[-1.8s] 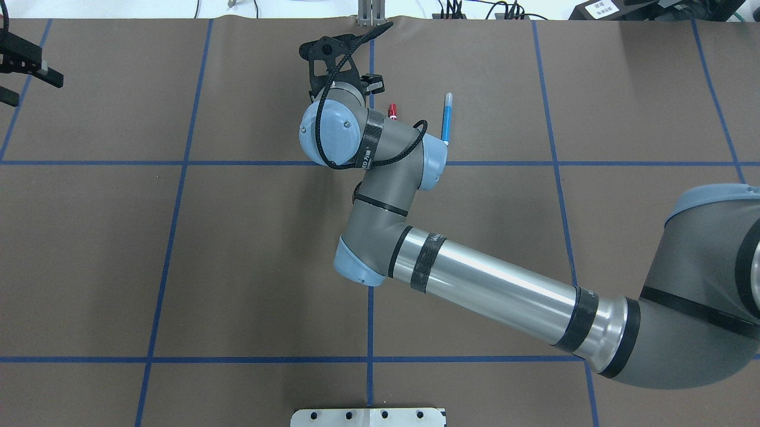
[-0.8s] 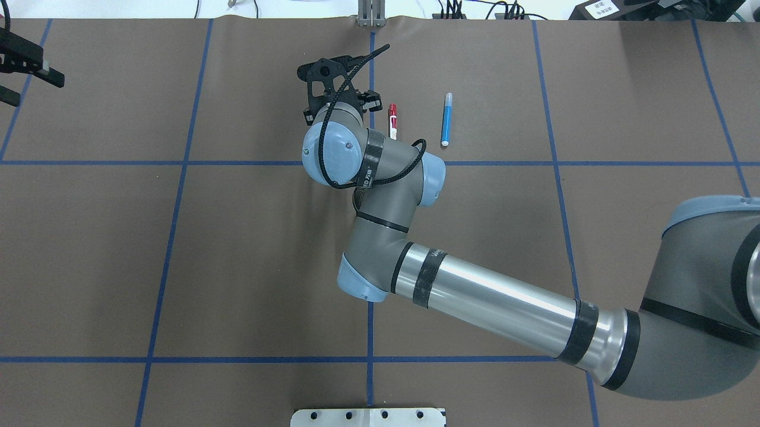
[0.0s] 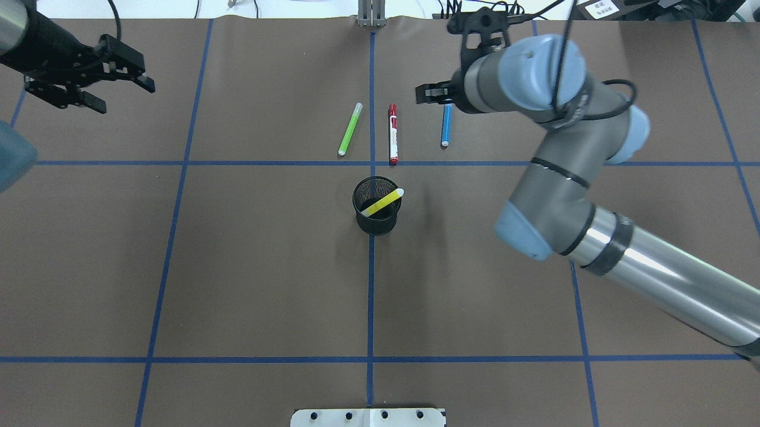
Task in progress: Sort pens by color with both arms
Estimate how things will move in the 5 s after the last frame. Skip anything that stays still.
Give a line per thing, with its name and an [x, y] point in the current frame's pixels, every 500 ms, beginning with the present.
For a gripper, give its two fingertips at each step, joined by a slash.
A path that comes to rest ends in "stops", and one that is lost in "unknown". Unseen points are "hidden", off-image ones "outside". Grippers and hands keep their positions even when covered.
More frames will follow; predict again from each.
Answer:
robot's left gripper: [105, 107]/[151, 88] [198, 147]/[252, 134] [304, 178]/[350, 155] [369, 194]/[405, 167] [385, 193]/[419, 167] [388, 192]/[419, 170] [390, 200]/[414, 183] [393, 200]/[407, 191] [398, 196]/[404, 192] [403, 189]/[410, 184] [393, 150]/[402, 146]
robot's right gripper: [424, 97]/[461, 94] [553, 106]/[598, 105] [626, 118]/[669, 116] [644, 121]/[690, 119] [650, 123]/[696, 121] [653, 126]/[699, 124] stops

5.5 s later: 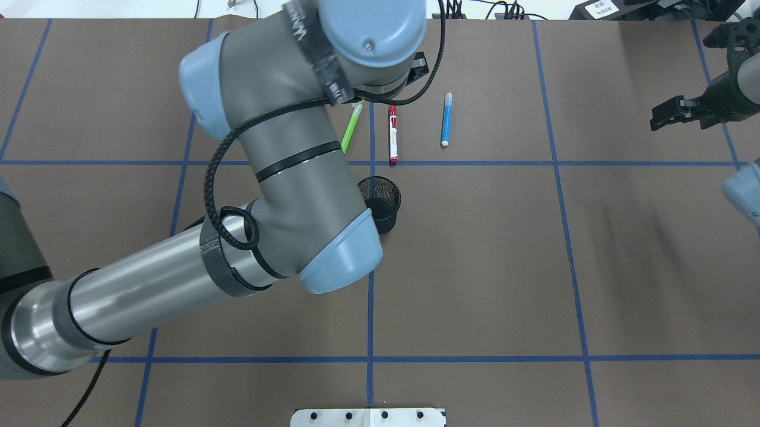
yellow marker pen: hidden hidden hidden [288, 64] [296, 92] [304, 105] [313, 123] stops
robot's left gripper: [372, 92]/[382, 89] [343, 57]/[351, 55] [308, 46]/[315, 46] [289, 75]/[296, 76] [300, 93]/[307, 94] [306, 105]/[313, 106] [297, 113]/[316, 116] [288, 113]/[329, 116] [253, 97]/[296, 101] [138, 76]/[183, 85] [22, 72]/[69, 88]
robot's right gripper: [653, 126]/[700, 124] [652, 120]/[699, 118] [649, 116]/[696, 113] [647, 116]/[694, 113] [646, 116]/[693, 113] [646, 115]/[693, 112] [646, 115]/[693, 112] [645, 115]/[693, 112] [641, 113]/[687, 110] [638, 110]/[685, 109] [652, 98]/[700, 93]

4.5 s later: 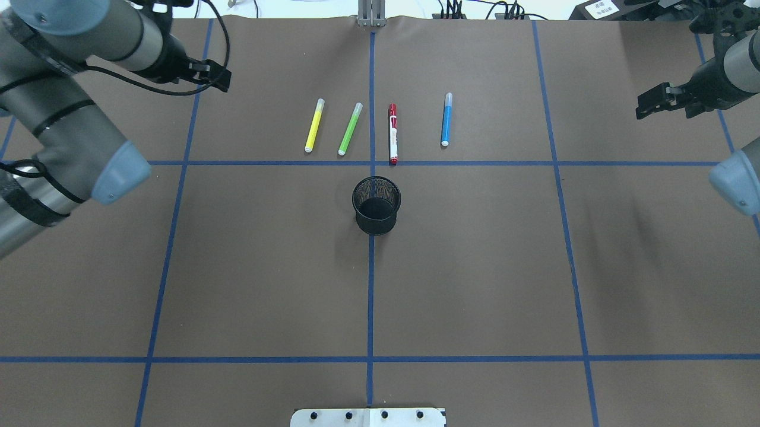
robot's left gripper: [144, 76]/[189, 85] [26, 72]/[73, 88] outside outside outside outside outside stops
robot's right gripper: [638, 111]/[685, 109] [650, 98]/[698, 93] [698, 105]/[743, 102] [735, 131]/outside [752, 144]/outside [754, 145]/outside [757, 152]/outside stops

